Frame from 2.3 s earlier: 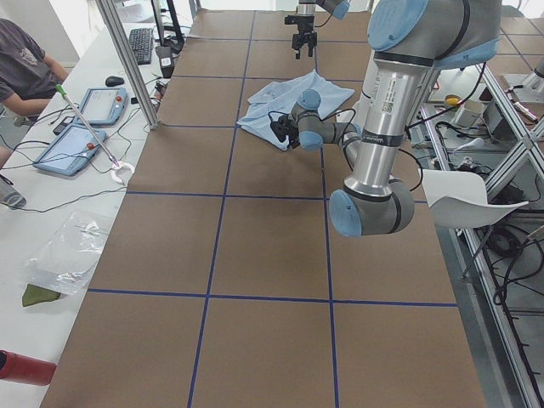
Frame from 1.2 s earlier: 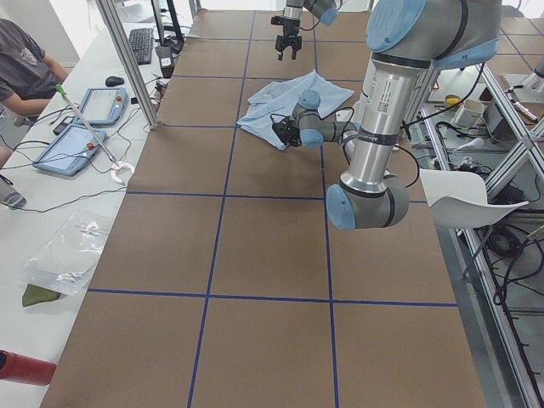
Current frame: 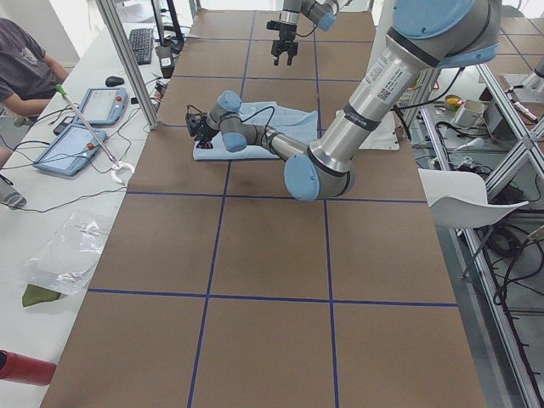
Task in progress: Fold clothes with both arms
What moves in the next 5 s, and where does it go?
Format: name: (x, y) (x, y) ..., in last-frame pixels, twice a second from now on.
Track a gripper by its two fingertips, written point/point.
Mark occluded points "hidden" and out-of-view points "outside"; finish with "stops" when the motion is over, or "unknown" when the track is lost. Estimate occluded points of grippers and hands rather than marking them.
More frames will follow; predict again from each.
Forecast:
robot's left gripper: (199, 147)/(197, 141) (219, 152)/(216, 139) (226, 164)/(225, 151) (227, 168)/(225, 154) (227, 169)/(226, 155) (228, 170)/(226, 155) (228, 165)/(227, 151) stops
robot's right gripper: (276, 66)/(288, 66) (285, 95)/(293, 89) (297, 113)/(296, 102) (308, 118)/(302, 105) (306, 119)/(299, 106) (300, 111)/(293, 97) (303, 99)/(297, 86) (302, 103)/(300, 90) (301, 108)/(311, 102) (300, 115)/(313, 112) (303, 117)/(316, 114)

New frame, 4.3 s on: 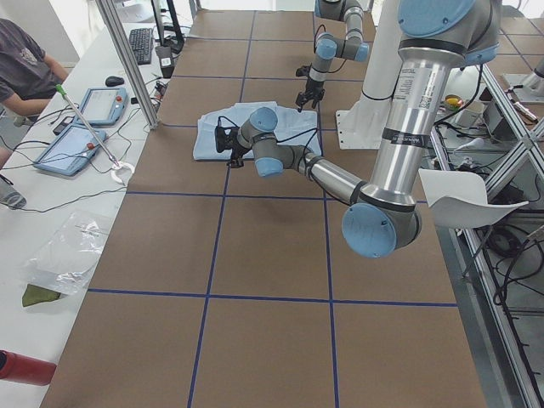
robot's left gripper: (229, 164)/(227, 150) (229, 164)/(227, 149) (229, 162)/(228, 148) (229, 162)/(228, 147) (246, 152)/(242, 138) (290, 147)/(285, 134) (314, 153)/(308, 142) (324, 154)/(318, 144) (326, 153)/(321, 146) (325, 152)/(323, 148) (324, 131)/(324, 131)
robot's right gripper: (299, 112)/(312, 108) (302, 117)/(315, 113) (305, 118)/(315, 115) (310, 117)/(310, 117) (311, 112)/(311, 112) (313, 112)/(314, 111) stops

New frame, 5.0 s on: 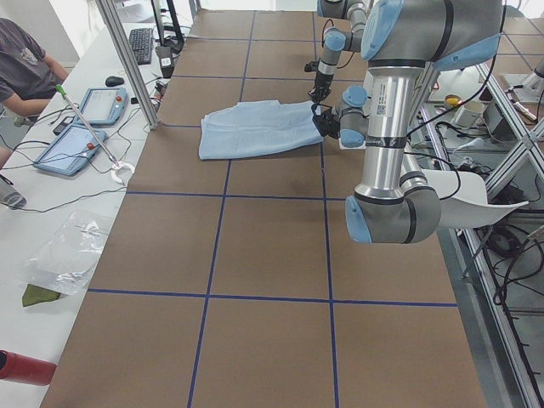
light blue shirt: (258, 130) (255, 131) (252, 131) (248, 132) (243, 132) stops
robot's left gripper: (324, 134)/(324, 134) (318, 98)/(318, 98) (282, 96)/(282, 95) (247, 110)/(247, 110) (224, 128)/(223, 128) (201, 150)/(198, 141) (198, 156)/(193, 136) (204, 171)/(206, 151) (203, 201)/(213, 180) (208, 250)/(224, 227) (203, 253)/(218, 229)
robot's right gripper: (314, 109)/(314, 108) (313, 89)/(313, 89) (286, 80)/(286, 80) (250, 83)/(250, 83) (228, 96)/(228, 96) (202, 94)/(211, 91) (195, 80)/(208, 76) (208, 56)/(214, 48) (228, 21)/(230, 15) (245, 12)/(245, 6) (245, 10)/(244, 3)

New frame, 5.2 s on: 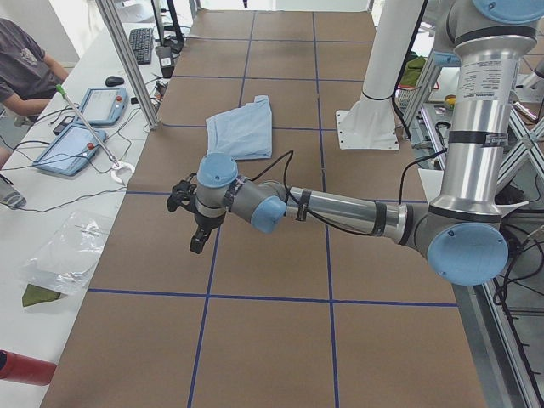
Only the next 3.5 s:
robot's left gripper: (199, 250)/(213, 226) (208, 246)/(221, 222) (206, 241)/(219, 217) (205, 233)/(219, 210) (206, 226)/(221, 203) stops

